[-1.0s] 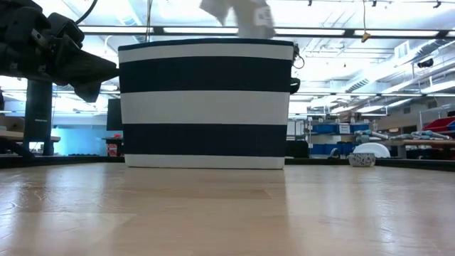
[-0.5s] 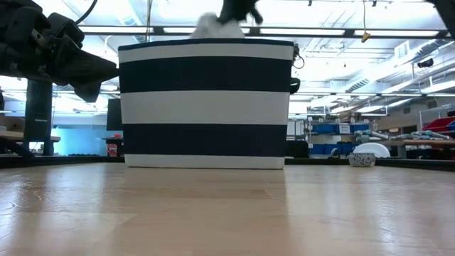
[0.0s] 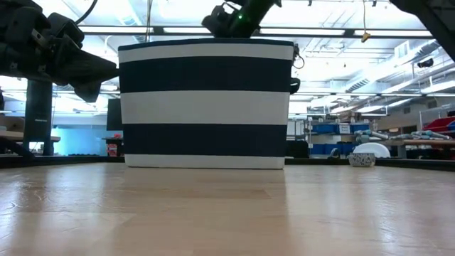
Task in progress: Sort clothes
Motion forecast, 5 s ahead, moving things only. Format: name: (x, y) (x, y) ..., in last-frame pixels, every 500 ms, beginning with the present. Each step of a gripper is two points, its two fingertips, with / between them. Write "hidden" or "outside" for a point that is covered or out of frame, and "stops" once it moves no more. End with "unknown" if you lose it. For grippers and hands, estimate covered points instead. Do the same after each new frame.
robot's right gripper: (215, 68)/(220, 70) (235, 12)/(242, 20) outside outside/(318, 6) (336, 39)/(334, 50) (352, 79)/(348, 89) (360, 89)/(351, 100) (363, 74)/(352, 85) (368, 52)/(355, 65) (368, 47)/(357, 61) (357, 64)/(351, 74)

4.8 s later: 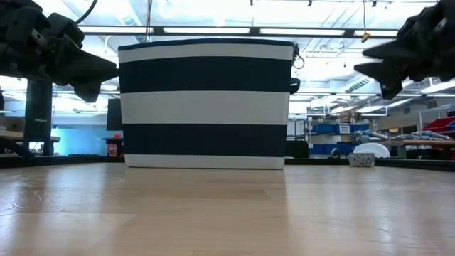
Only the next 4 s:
robot's right gripper: (363, 56)/(354, 69) (355, 67)/(350, 74) (350, 70)/(349, 77) (350, 63)/(349, 71) stops

